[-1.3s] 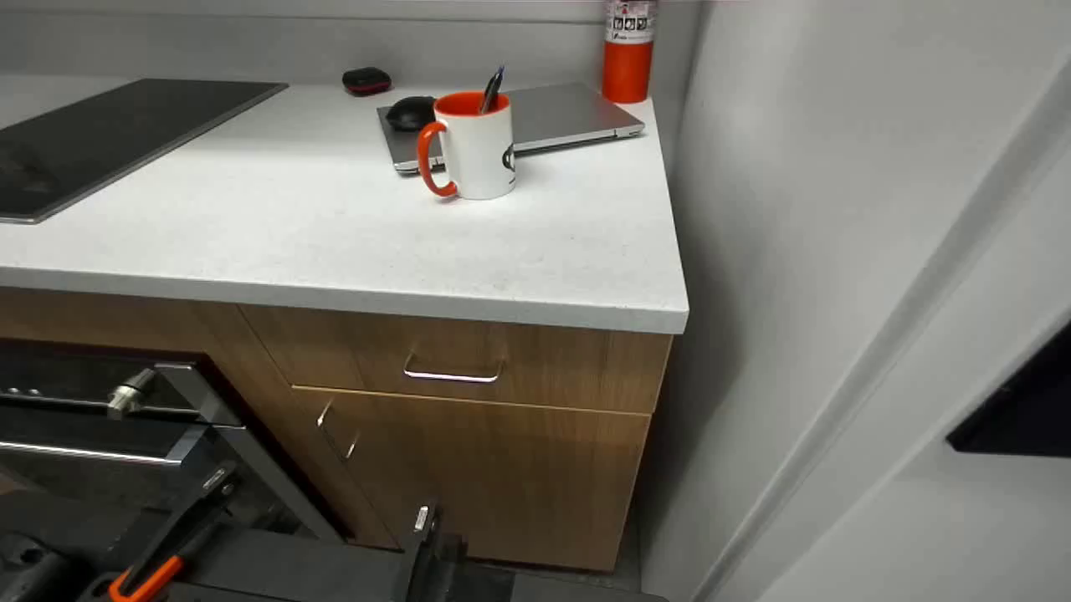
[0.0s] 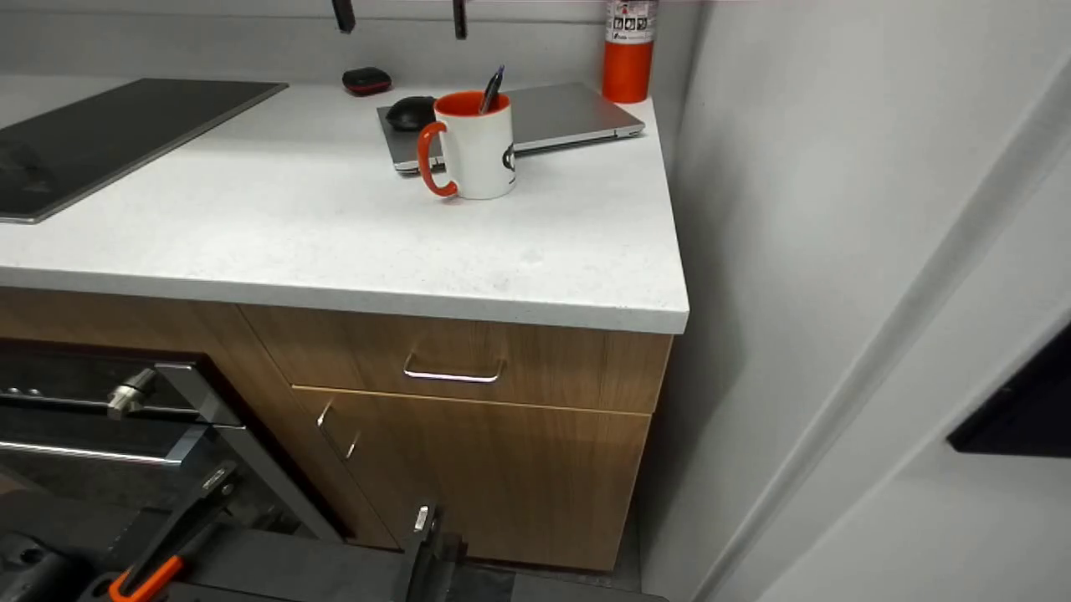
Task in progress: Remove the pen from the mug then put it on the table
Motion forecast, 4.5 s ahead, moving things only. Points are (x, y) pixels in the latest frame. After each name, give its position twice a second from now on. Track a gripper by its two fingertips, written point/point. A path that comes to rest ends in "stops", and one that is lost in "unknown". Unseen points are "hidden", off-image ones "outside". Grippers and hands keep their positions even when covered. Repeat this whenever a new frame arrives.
black pen: (480, 122) (480, 122) (480, 122) (480, 122) (480, 122) (484, 120) (489, 107) (484, 68) (504, 21) (526, 97)
black robot gripper: (348, 32)/(462, 38) (382, 46)/(485, 52) (417, 64)/(512, 72) (443, 62)/(529, 80) (459, 74)/(528, 91) (480, 84)/(519, 95) (492, 80)/(507, 85) outside outside (525, 117)/(541, 117)

